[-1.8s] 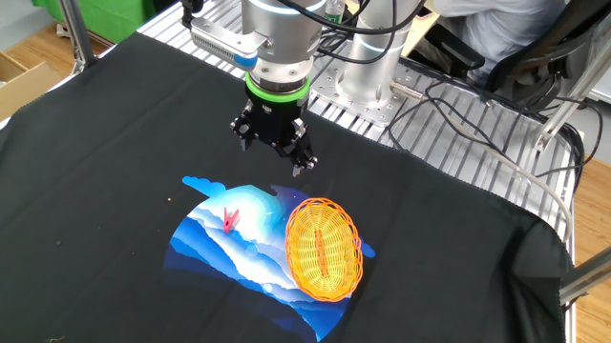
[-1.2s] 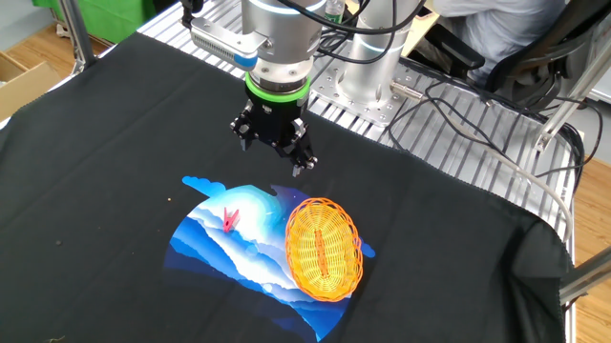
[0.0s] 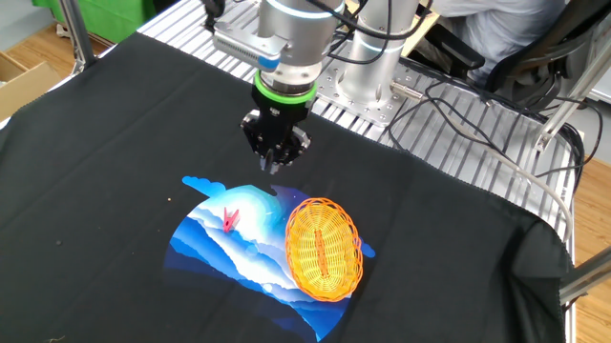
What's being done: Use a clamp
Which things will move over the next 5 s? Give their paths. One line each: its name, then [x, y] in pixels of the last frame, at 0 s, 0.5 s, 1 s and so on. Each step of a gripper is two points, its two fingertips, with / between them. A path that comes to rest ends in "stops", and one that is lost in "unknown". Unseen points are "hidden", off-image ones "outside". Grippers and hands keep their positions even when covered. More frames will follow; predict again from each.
gripper: [276, 171]/[264, 166] [271, 169]/[267, 168] [270, 170]/[267, 168] [271, 170]/[267, 168] [271, 170]/[267, 168] [262, 177]/[262, 177] [260, 188]/[251, 184] [255, 187]/[246, 184] [249, 188]/[240, 185] [243, 192]/[234, 190] [237, 199]/[228, 196]

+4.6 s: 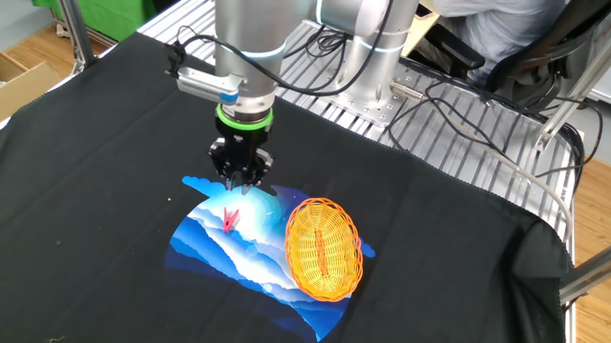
gripper: [242, 194]/[232, 191] [236, 200]/[227, 197] [235, 204]/[226, 201] [236, 208]/[227, 205] [235, 210]/[226, 207] [239, 214]/[226, 209] [240, 215]/[227, 211] [234, 213]/[233, 213] stops

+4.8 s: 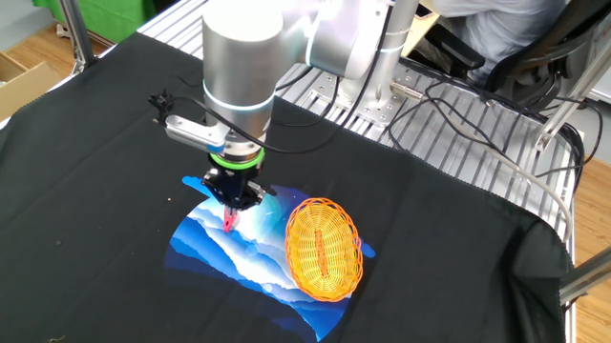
gripper: [233, 214]/[233, 214] [235, 212]/[233, 212] [242, 217]/[228, 211] [252, 220]/[218, 208] [251, 221]/[222, 212] [250, 220]/[223, 211] [250, 219]/[224, 211] [242, 217]/[232, 214] stops

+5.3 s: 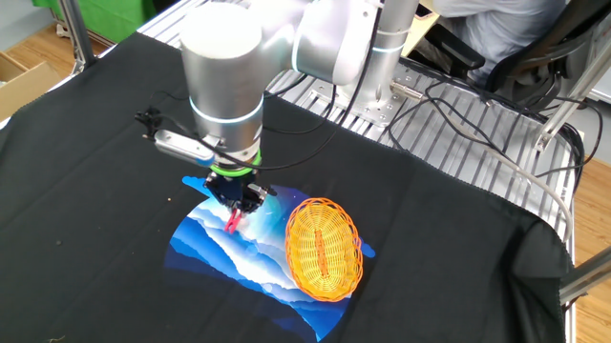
red clothespin: [234, 221] [242, 220] [252, 220] [264, 219] [276, 210] [291, 201] [302, 191] [313, 178] [318, 176] [321, 178] [322, 181]
gripper: [243, 214]/[237, 212] [253, 212]/[247, 209] [267, 212]/[261, 209] [278, 206]/[272, 203] [287, 201]/[281, 198] [304, 188]/[298, 185] [316, 177]/[310, 174] [326, 165]/[320, 162] [332, 162]/[326, 159] [336, 166]/[330, 163] [338, 169]/[333, 166]

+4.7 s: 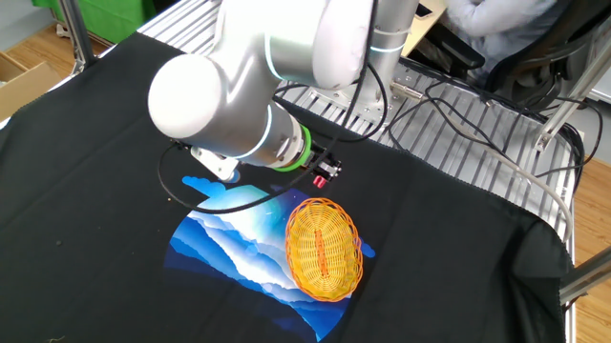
red clothespin: [322, 179] [323, 182] [324, 185] [325, 187] [325, 189] [325, 189] [326, 188] [327, 190] [327, 191] stops
gripper: [336, 167]/[331, 163] [338, 170]/[333, 166] [338, 170]/[333, 167] [338, 175]/[333, 172] [338, 177]/[333, 174] [339, 175]/[335, 172] [340, 177]/[335, 174] [341, 182]/[337, 178] [341, 182]/[338, 179] [340, 181]/[337, 177] [336, 183]/[333, 179]

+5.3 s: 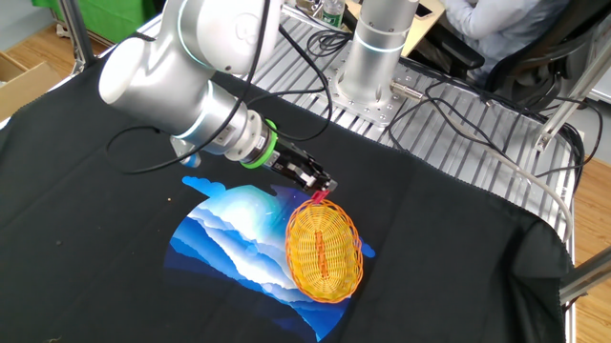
gripper: [335, 185]/[332, 181] [332, 188]/[329, 184] [331, 189]/[328, 185] [333, 190]/[328, 184] [340, 189]/[328, 174] [345, 183]/[324, 161] [341, 171]/[323, 157] [329, 166]/[318, 159] [302, 178]/[302, 178] [271, 191]/[271, 191] [253, 194]/[253, 194]

